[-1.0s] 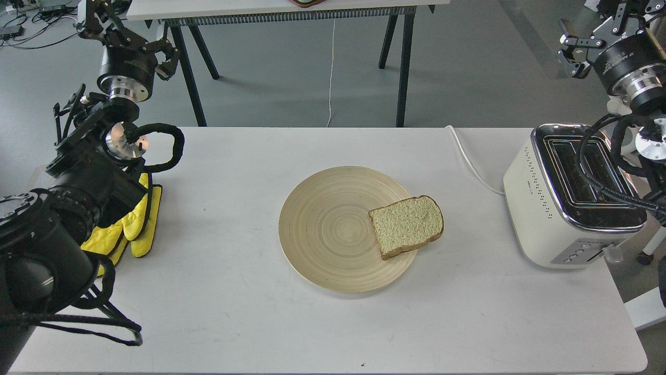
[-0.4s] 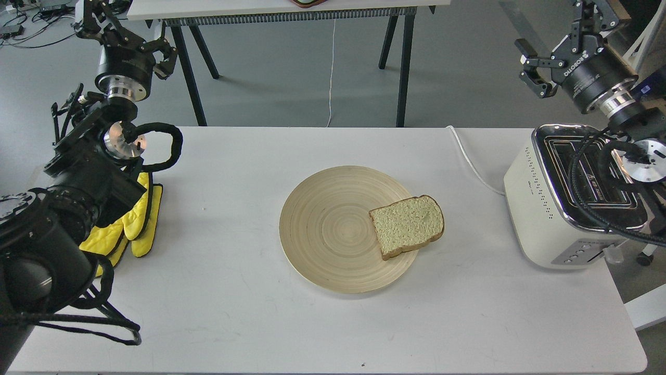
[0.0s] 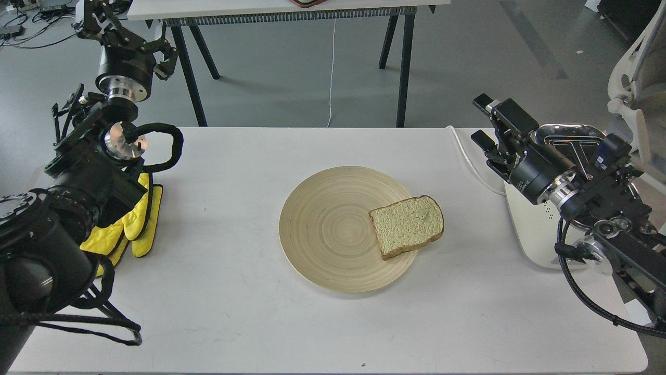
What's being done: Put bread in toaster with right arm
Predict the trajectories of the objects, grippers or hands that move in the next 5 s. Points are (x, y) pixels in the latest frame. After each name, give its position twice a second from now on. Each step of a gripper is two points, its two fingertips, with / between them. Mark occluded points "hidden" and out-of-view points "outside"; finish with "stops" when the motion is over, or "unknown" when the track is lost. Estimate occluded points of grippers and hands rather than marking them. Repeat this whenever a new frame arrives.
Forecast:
slice of bread: (407, 226) (406, 226) (406, 226) (405, 226) (416, 212) (460, 166) (565, 138) (601, 147) (611, 153) (601, 159) (589, 164)
robot's right gripper: (476, 102)/(474, 133) (451, 188)/(462, 209) (434, 208)/(442, 219) (430, 208)/(436, 216) (429, 214)/(430, 215) (468, 158)/(469, 159) (610, 106)/(611, 107) (639, 132)/(640, 132) (649, 134)/(651, 134) (617, 137)/(632, 144) (598, 77)/(614, 103)

